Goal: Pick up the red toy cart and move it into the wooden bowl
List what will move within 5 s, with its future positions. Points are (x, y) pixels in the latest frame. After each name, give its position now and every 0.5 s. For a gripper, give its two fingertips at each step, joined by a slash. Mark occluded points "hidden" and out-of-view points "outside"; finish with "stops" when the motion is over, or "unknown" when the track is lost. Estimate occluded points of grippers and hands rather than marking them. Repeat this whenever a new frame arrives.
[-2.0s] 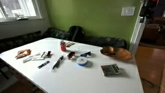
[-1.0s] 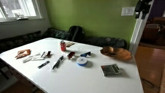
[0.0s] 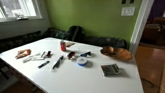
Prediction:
gripper: (131, 3)/(124, 4) (114, 16)/(103, 18) (103, 36)/(92, 39) (100, 38)/(89, 40) (85, 47)/(76, 45) (77, 53)/(70, 49) (76, 56)/(69, 53) (73, 54)/(66, 50) (72, 55)/(66, 51) (73, 56)/(66, 52) (73, 57)/(68, 54)

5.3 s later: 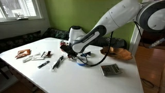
red toy cart: (71, 55) (76, 47) (83, 42) (91, 42) (92, 42) (101, 40) (115, 42) (121, 45) (120, 46) (121, 49) (121, 51)
gripper: (72, 58)/(69, 56) (71, 51)/(69, 50) (87, 44)/(86, 44) (93, 46)/(92, 45) (93, 45)/(92, 45) (100, 43)/(99, 42) (120, 45)/(119, 44) (123, 49)/(123, 48) (121, 50)/(120, 49) (122, 52)/(122, 51) (121, 54)/(121, 53)

